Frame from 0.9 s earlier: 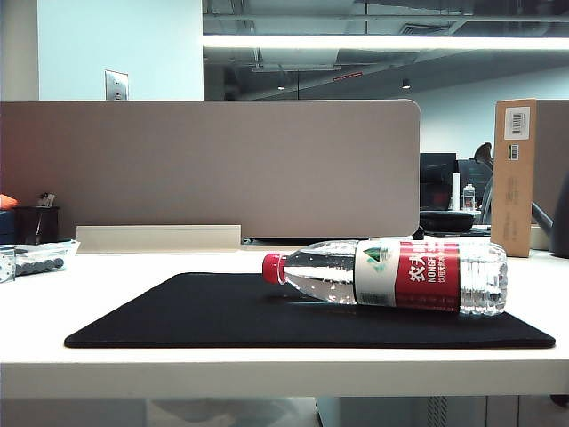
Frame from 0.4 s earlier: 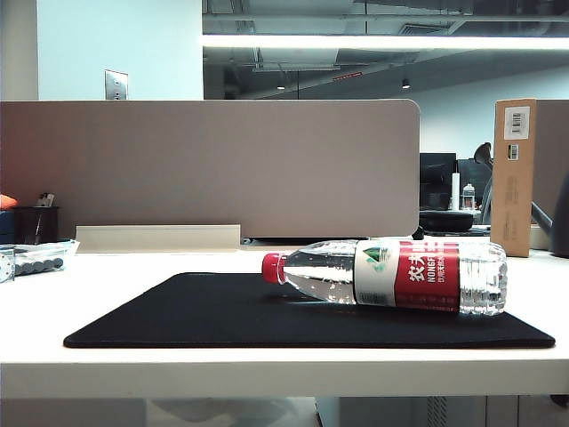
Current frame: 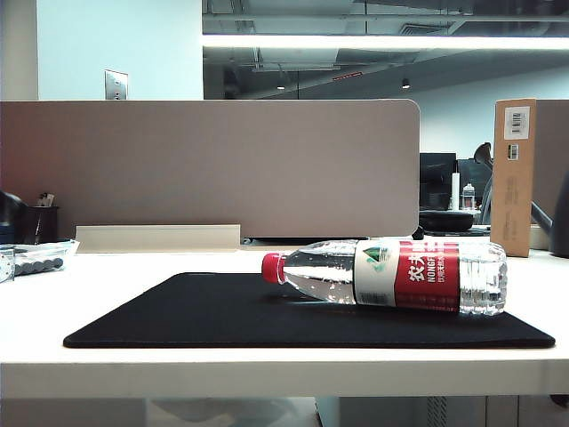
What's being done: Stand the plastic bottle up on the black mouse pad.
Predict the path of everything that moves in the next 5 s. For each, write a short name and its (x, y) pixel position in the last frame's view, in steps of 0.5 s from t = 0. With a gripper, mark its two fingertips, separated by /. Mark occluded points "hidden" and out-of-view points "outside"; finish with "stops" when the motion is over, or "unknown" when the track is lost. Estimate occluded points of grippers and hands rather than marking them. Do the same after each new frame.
clear water bottle with red cap and label: (390, 274) (390, 274) (390, 274) (390, 274) (390, 274) (388, 273) (349, 250) (265, 109) (284, 147) (319, 179) (323, 191)
robot's left gripper: (44, 220)/(44, 220) (64, 223)/(64, 223) (64, 223)/(64, 223) (64, 224)/(64, 224) (63, 225)/(63, 225) (64, 225)/(64, 225) (60, 208)/(60, 208) (33, 199)/(33, 199) outside stops
robot's right gripper: outside outside outside/(462, 11) (313, 150)/(346, 161) (322, 250)/(345, 243) (322, 297)/(338, 285) (281, 263)/(299, 265) (219, 67)/(240, 80) (271, 95)/(294, 107) (305, 136)/(332, 141) (297, 153)/(330, 158)

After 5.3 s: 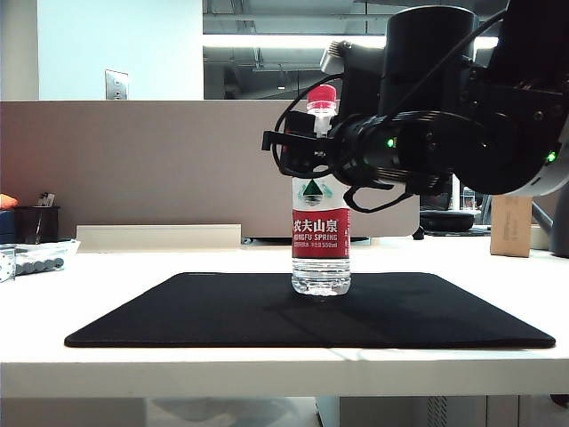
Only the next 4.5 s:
robot's right gripper: (288, 149)/(334, 158) (301, 47)/(363, 70) outside outside outside outside outside outside outside outside

